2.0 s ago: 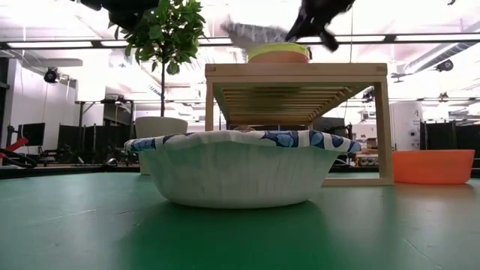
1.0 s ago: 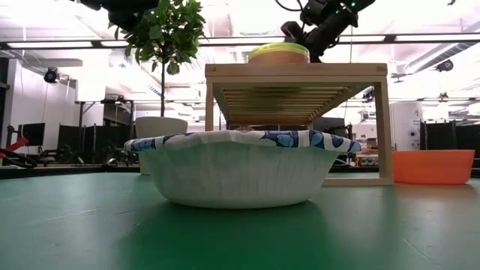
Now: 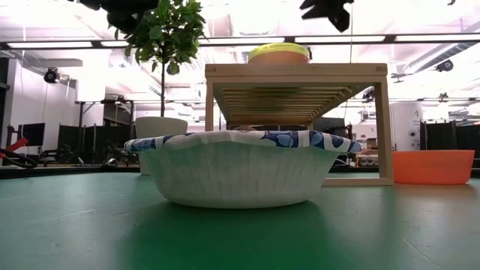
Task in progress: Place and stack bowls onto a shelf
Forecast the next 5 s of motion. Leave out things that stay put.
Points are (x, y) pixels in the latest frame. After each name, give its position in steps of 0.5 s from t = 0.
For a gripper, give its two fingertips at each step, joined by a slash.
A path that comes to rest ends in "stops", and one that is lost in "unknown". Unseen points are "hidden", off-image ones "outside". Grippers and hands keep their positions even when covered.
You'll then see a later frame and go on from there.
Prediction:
white paper bowl with blue-patterned rim: (241, 168) (241, 168) (241, 168) (241, 168) (241, 168) (242, 168) (242, 169) (243, 170) hidden hidden (269, 1)
robot's left gripper: (156, 1)/outside (151, 22)/(148, 15) (148, 52)/(146, 45) (144, 84)/(142, 78) (142, 101)/(138, 96) (138, 64)/(133, 60) (135, 60)/(130, 55) (136, 65)/(131, 60) (136, 65)/(132, 60) (138, 62)/(133, 57) (139, 61)/(134, 55)
robot's right gripper: outside/(309, 6) outside outside outside (388, 9)/(386, 28) (347, 74)/(361, 91) (313, 138)/(335, 147) (315, 154)/(319, 155) (317, 105)/(317, 105) outside outside

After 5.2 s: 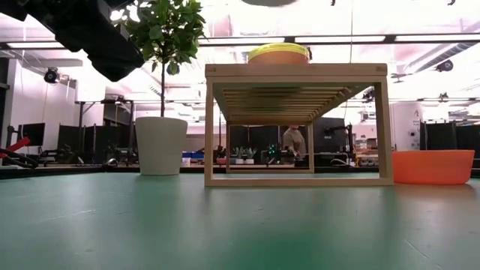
robot's left gripper: (139, 61)/(134, 55) (139, 61)/(134, 55) (138, 62)/(134, 56) (137, 64)/(133, 58) (143, 64)/(139, 59) (140, 61)/(137, 55) (137, 27)/(132, 17) (140, 36)/(136, 25) (38, 41)/(30, 28) outside outside
robot's right gripper: outside (296, 49)/(296, 49) (292, 63)/(294, 65) (301, 56)/(305, 59) (278, 58)/(278, 58) (273, 78)/(273, 78) (279, 56)/(279, 56) (300, 4)/(300, 4) outside outside outside

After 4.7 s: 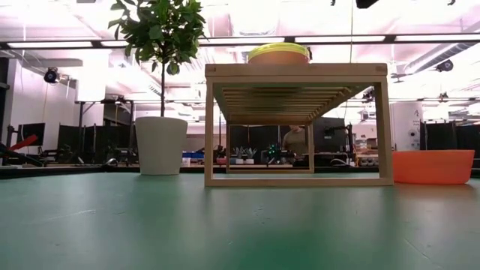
white paper bowl: hidden hidden hidden (77, 24) (202, 8) (243, 19) (255, 37) (260, 56) (259, 59) stops
robot's left gripper: outside outside outside outside outside (241, 18)/(241, 18) (256, 33)/(256, 33) (256, 42)/(256, 43) (257, 33)/(259, 35) (261, 29)/(262, 29) (263, 45)/(263, 45)

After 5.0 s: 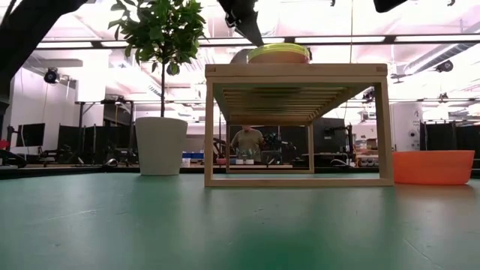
orange plastic bowl: (431, 167) (431, 167) (431, 167) (431, 167) (431, 167) (431, 167) (431, 167) (431, 167) (431, 167) (430, 167) (436, 155)
robot's left gripper: (263, 45)/(263, 45) (248, 52)/(248, 52) (227, 50)/(227, 50) (226, 57)/(226, 57) (229, 58)/(229, 58) (230, 68)/(230, 68) (227, 41)/(227, 41) (193, 6)/(193, 6) outside (186, 8)/(186, 8) (187, 18)/(187, 18)
robot's right gripper: outside outside outside (368, 1)/(368, 1) (362, 3)/(362, 3) (361, 3)/(361, 3) outside (385, 48)/(385, 48) (424, 98)/(422, 100) (428, 145)/(423, 143) (428, 155)/(427, 155)

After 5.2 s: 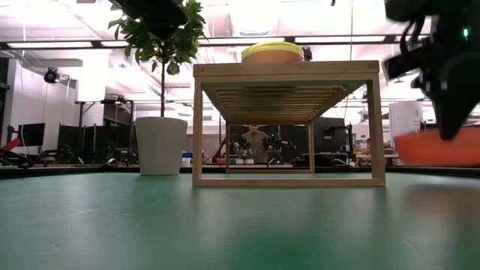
orange plastic bowl: (441, 147) (367, 50) (293, 7) (277, 28) (272, 47) (274, 54) stops
wooden slatted shelf: (288, 122) (288, 122) (288, 122) (288, 122) (288, 122) (295, 122) (299, 122) stops
robot's left gripper: (185, 18)/(185, 18) (175, 31)/(175, 31) (194, 66)/(194, 66) (203, 78)/(203, 78) (177, 90)/(177, 90) (207, 98)/(207, 98) (177, 56)/(177, 56) (151, 32)/(151, 32) (145, 54)/(145, 54) (139, 59)/(139, 59) (137, 57)/(137, 57)
robot's right gripper: (435, 134)/(435, 134) (361, 28)/(361, 28) outside (285, 15)/(285, 15) (291, 21)/(292, 21) (315, 0)/(314, 3) (328, 19)/(326, 22) (352, 19)/(349, 22) (371, 33)/(368, 35) (392, 30)/(388, 33) (405, 31)/(399, 34)

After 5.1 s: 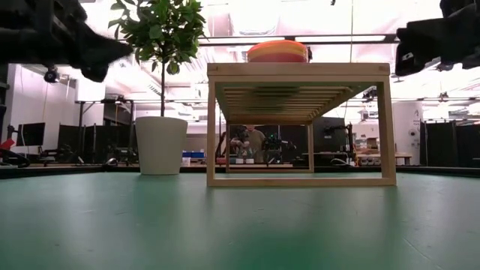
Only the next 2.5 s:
robot's left gripper: (134, 51)/(134, 51) (127, 73)/(127, 73) (129, 92)/(129, 92) (130, 98)/(130, 98) stops
robot's right gripper: (408, 32)/(401, 35) (416, 32)/(408, 35) (409, 52)/(402, 55) (407, 60)/(400, 63) stops

